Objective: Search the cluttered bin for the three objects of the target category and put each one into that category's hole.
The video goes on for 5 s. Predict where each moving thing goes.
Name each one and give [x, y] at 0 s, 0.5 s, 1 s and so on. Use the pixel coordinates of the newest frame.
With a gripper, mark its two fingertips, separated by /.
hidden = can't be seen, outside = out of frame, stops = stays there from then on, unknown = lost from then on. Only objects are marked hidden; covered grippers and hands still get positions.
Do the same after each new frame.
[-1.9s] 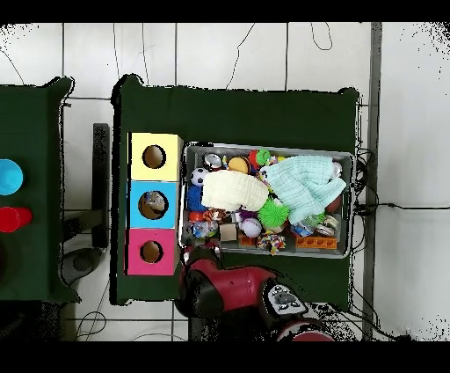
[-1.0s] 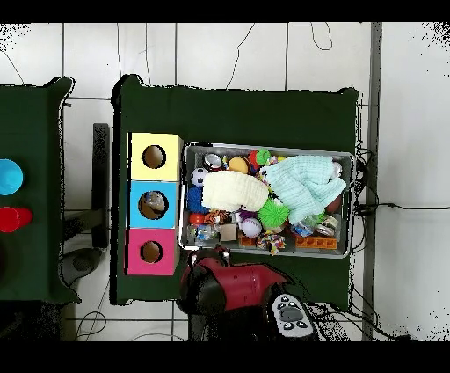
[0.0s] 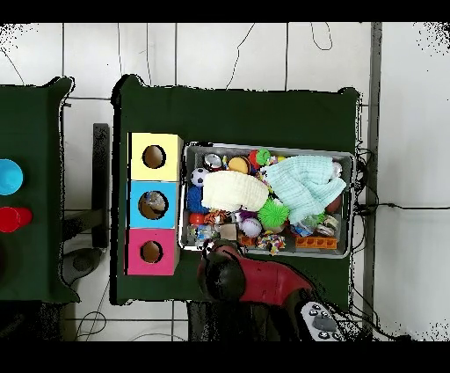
gripper: [219, 239]/[232, 241] [215, 237]/[228, 239] [208, 231]/[221, 235] [206, 225]/[219, 229] [206, 229]/[218, 233] [208, 227]/[220, 232] [210, 228]/[218, 231] [215, 231]/[215, 231] [215, 232]/[215, 232] [209, 235]/[221, 239] [208, 234]/[220, 239]

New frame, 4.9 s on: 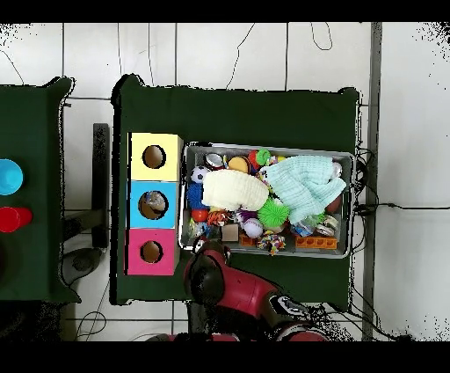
gripper: [209, 235]/[221, 239] [207, 235]/[218, 240] [199, 237]/[210, 243] [196, 236]/[208, 242] [198, 235]/[210, 241] [199, 236]/[211, 242] [192, 235]/[203, 240] [190, 235]/[202, 240] [190, 233]/[202, 239] [191, 229]/[202, 235] [192, 223]/[204, 229]

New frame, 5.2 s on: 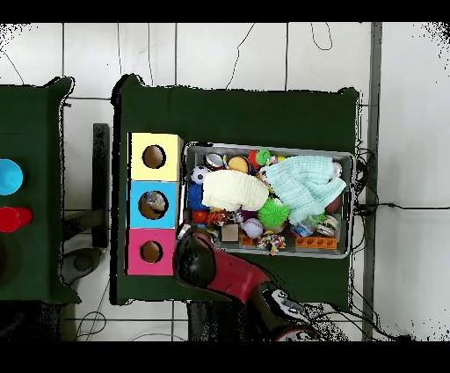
blue toy in clear plastic bag: [205, 231] [205, 231] [207, 231] [213, 232] stops
wooden cube: [230, 232] [230, 232] [231, 232] [237, 232] stops
gripper: [192, 222]/[204, 227] [192, 225]/[204, 230] [195, 225]/[207, 231] [206, 225]/[217, 232] [209, 225]/[220, 231] [210, 224]/[221, 231] [209, 222]/[220, 228] [208, 222]/[220, 228] [201, 227]/[212, 233] [196, 234]/[208, 241] [199, 236]/[210, 242]

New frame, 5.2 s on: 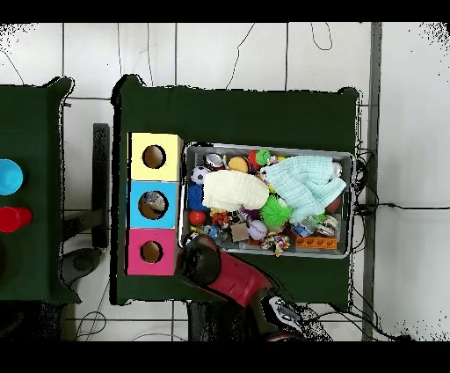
blue toy in clear plastic bag: [214, 233] [218, 232] [217, 231] [216, 231] [215, 231] [215, 232] [214, 232] [213, 233] [214, 233] [214, 235] [213, 242]
gripper: [202, 235]/[213, 242] [208, 233]/[219, 240] [206, 233]/[217, 240] [203, 231]/[214, 237] [204, 233]/[211, 236] [204, 234]/[211, 236] [203, 236]/[205, 237] [199, 239]/[200, 239] [201, 236]/[202, 236] [204, 242]/[204, 242] [200, 249]/[201, 249]

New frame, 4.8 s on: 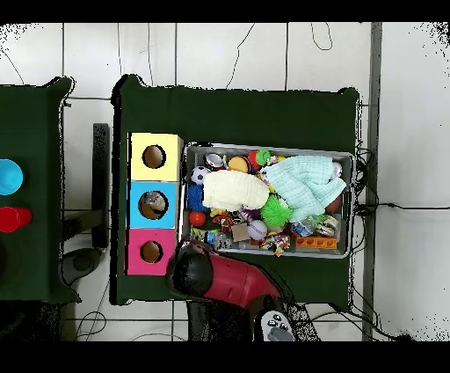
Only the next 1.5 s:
blue toy in clear plastic bag: [214, 239] [210, 244] [205, 241] [200, 235]
gripper: [202, 246]/[202, 247] [199, 251]/[199, 251] [194, 250]/[195, 250] [189, 239]/[189, 239]

